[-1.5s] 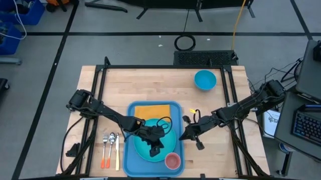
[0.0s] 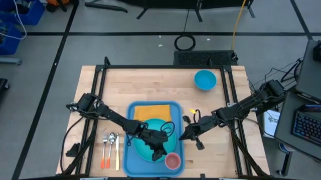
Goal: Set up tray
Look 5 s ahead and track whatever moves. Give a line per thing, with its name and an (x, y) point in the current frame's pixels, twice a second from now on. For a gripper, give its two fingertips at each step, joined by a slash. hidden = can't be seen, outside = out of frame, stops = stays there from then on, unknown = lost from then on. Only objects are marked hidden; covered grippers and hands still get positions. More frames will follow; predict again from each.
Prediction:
robot's left gripper: (167, 154)/(167, 154) (167, 157)/(167, 157) (167, 158)/(167, 158) (168, 158)/(168, 158) (165, 159)/(165, 159) (157, 157)/(157, 157) (156, 158)/(156, 158) (156, 161)/(156, 161) (155, 156)/(155, 156) (154, 160)/(154, 160) (156, 161)/(156, 161)

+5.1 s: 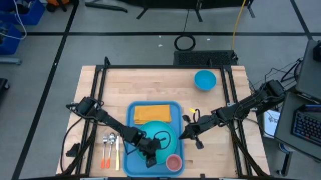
robot's left gripper: (157, 159)/(157, 160) (154, 145)/(154, 145) (150, 142)/(151, 142) (150, 141)/(150, 141) (149, 140)/(149, 140) (148, 140)/(149, 140) (150, 136)/(150, 136) (145, 136)/(145, 137) (143, 136)/(144, 136) (129, 136)/(129, 136) (115, 149)/(115, 149)
robot's right gripper: (179, 139)/(179, 139) (178, 135)/(178, 135) (182, 116)/(182, 116) (204, 115)/(204, 115) (206, 112)/(206, 112) (203, 115)/(203, 115) (205, 122)/(205, 122) (205, 120)/(205, 120) stops

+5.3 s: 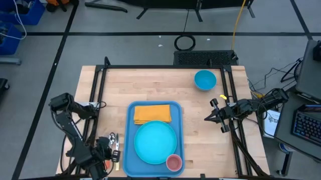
robot's left gripper: (111, 151)/(111, 151) (106, 150)/(108, 150) (103, 150)/(108, 151) (101, 148)/(107, 149) (99, 149)/(105, 149) (100, 148)/(104, 148) (102, 148)/(104, 149) (103, 148)/(103, 148) (103, 148)/(103, 148) (104, 148)/(104, 148) (106, 145)/(106, 145)

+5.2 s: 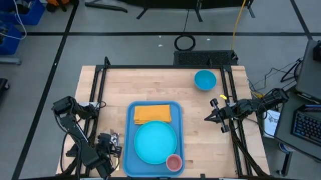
robot's left gripper: (108, 144)/(109, 144) (116, 136)/(116, 136) (124, 126)/(125, 126) (135, 116)/(135, 116) (140, 107)/(140, 107) (146, 102)/(146, 102) (149, 101)/(149, 101) (151, 104)/(151, 104) (152, 105)/(152, 105) stops

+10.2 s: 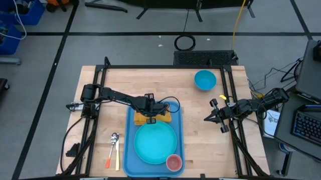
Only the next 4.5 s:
robot's left gripper: (153, 106)/(153, 110) (153, 108)/(153, 112) (153, 108)/(154, 112) (152, 106)/(153, 110) (149, 106)/(149, 110) (149, 106)/(149, 111) (164, 94)/(164, 99) (173, 82)/(172, 86) (177, 94)/(177, 99) (178, 104)/(177, 108)

